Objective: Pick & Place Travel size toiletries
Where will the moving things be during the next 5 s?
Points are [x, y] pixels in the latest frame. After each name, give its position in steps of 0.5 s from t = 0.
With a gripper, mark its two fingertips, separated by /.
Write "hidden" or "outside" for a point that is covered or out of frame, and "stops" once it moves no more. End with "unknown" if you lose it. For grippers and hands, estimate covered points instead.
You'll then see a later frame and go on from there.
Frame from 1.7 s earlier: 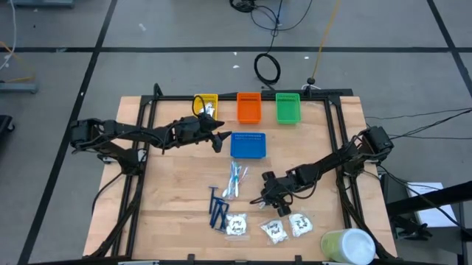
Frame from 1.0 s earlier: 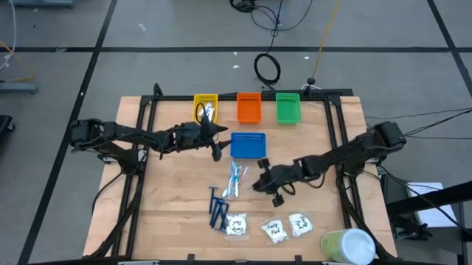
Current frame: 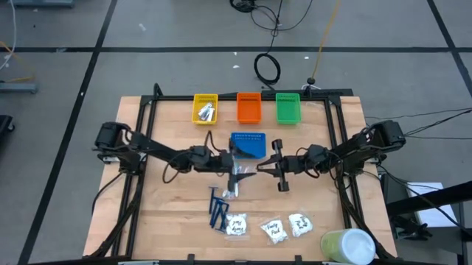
small silver toothpaste tube: [257, 169] [256, 169] [254, 164] [237, 145] [209, 111] stops
robot's left gripper: [257, 158]/[257, 173] [262, 160]/[261, 176] [261, 168]/[261, 169] [241, 135]/[241, 137] [206, 108]/[207, 108] [200, 101]/[206, 105] [224, 137]/[226, 145] [227, 171]/[229, 179] [230, 178]/[233, 183] [228, 180]/[231, 184] [226, 179]/[228, 183]
robot's right gripper: [257, 168]/[257, 166] [256, 169]/[256, 167] [256, 168]/[256, 166] [257, 168]/[258, 152] [264, 166]/[264, 151] stops

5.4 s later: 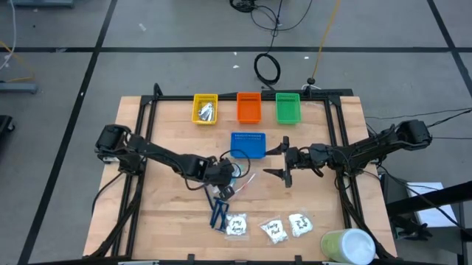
wrapped light blue toothbrush: [232, 180] [237, 176] [251, 170] [260, 168] [260, 167] [260, 160] [284, 113] [290, 110] stops
robot's left gripper: [230, 179]/[230, 179] [232, 175]/[232, 175] [252, 170]/[252, 170] [254, 171]/[254, 171] [254, 171]/[254, 172] [240, 173]/[240, 174] [231, 168]/[231, 169] [230, 159]/[230, 160] [229, 157]/[230, 158] [221, 161]/[221, 161] [225, 169]/[225, 170]
robot's right gripper: [263, 169]/[263, 154] [263, 169]/[263, 154] [262, 166]/[262, 151] [262, 170]/[258, 155] [259, 173]/[258, 172] [254, 159]/[254, 158] [282, 106]/[283, 106] [288, 99]/[291, 97] [281, 99]/[293, 92] [265, 136]/[269, 125] [269, 172]/[266, 161]

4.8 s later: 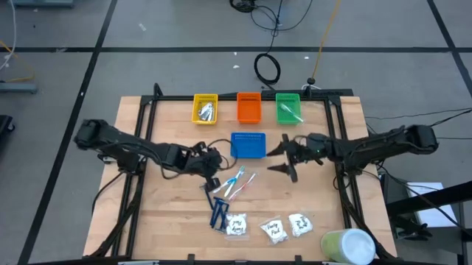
wrapped blue toothbrush: [228, 183] [228, 183] [228, 183] [229, 184] [232, 177] [241, 173] [252, 171] stops
wrapped green toothbrush: [235, 181] [235, 181] [235, 181] [235, 182] [235, 179] [232, 188] [229, 199] stops
robot's left gripper: [220, 165]/[221, 166] [224, 181]/[224, 182] [222, 181]/[224, 187] [220, 185]/[222, 189] [223, 179]/[223, 179] [228, 173]/[228, 173] [248, 171]/[248, 172] [254, 176]/[254, 176] stops
robot's right gripper: [267, 167]/[265, 155] [273, 178]/[269, 167] [272, 176]/[269, 165] [272, 177]/[269, 165] [272, 177]/[269, 165] [270, 177]/[268, 166] [265, 170]/[264, 158] [258, 175]/[256, 163] [258, 180]/[255, 167] [255, 177]/[253, 164] [254, 172]/[253, 168]

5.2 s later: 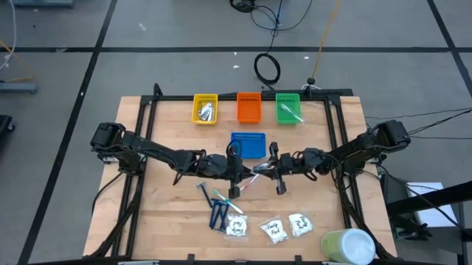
wrapped blue toothbrush: [255, 171] [255, 160] [277, 126] [290, 106] [291, 108] [292, 113] [294, 117] stops
robot's left gripper: [254, 172]/[254, 174] [236, 151]/[238, 162] [212, 142]/[216, 148] [207, 138]/[211, 143] [209, 140]/[213, 145] [209, 141]/[213, 146] [209, 140]/[213, 146] [210, 140]/[213, 145] [211, 141]/[215, 146] [218, 155]/[221, 160] [231, 179]/[232, 185]
robot's right gripper: [253, 170]/[253, 169] [252, 160]/[252, 159] [280, 105]/[281, 105] [287, 105]/[288, 105] [286, 106]/[290, 104] [286, 101]/[296, 98] [281, 88]/[291, 83] [268, 117]/[269, 111] [256, 169]/[256, 168] [255, 182]/[254, 173] [257, 182]/[256, 173]

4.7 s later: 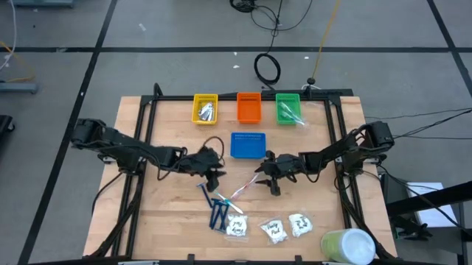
wrapped pink toothbrush: [245, 186] [245, 186] [245, 185] [246, 185] [263, 156] [280, 126] [291, 110] [292, 113] stops
blue plastic basket: [248, 145] [247, 145] [245, 145] [244, 144] [244, 144] [244, 144] [244, 144] [244, 144] [244, 144] [242, 146] [234, 151]
robot's left gripper: [224, 167]/[226, 173] [232, 177]/[233, 183] [233, 174]/[234, 180] [232, 174]/[233, 180] [232, 174]/[233, 180] [232, 174]/[233, 180] [232, 174]/[233, 180] [232, 174]/[233, 180] [238, 158]/[240, 164] [235, 144]/[236, 149] [237, 151]/[239, 157]
robot's right gripper: [255, 182]/[254, 172] [258, 184]/[256, 175] [257, 186]/[256, 179] [258, 185]/[257, 184] [266, 159]/[266, 158] [295, 116]/[296, 116] [299, 120]/[300, 119] [296, 120]/[302, 116] [275, 129]/[279, 122] [271, 140]/[274, 132] [271, 141]/[274, 133]

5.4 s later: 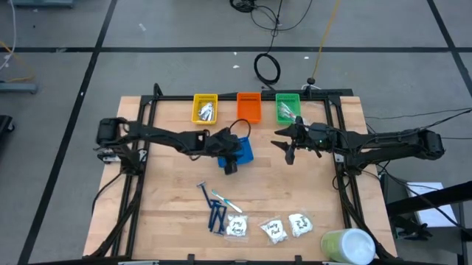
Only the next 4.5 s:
wrapped green toothbrush: [227, 202] [227, 202] [227, 201] [227, 199] [229, 194] [237, 189] [245, 179] stops
robot's left gripper: [241, 150]/[242, 156] [215, 151]/[218, 157] [218, 188]/[217, 195] [217, 190]/[215, 196] [216, 190]/[215, 193] [226, 192]/[226, 192] [235, 176]/[235, 177] stops
robot's right gripper: [271, 141]/[274, 133] [262, 169]/[262, 160] [259, 190]/[257, 180] [259, 189]/[257, 180] [259, 189]/[257, 180] [258, 186]/[256, 175] [253, 187]/[252, 175] [251, 181]/[251, 172] [252, 182]/[252, 176] [253, 179]/[253, 178]

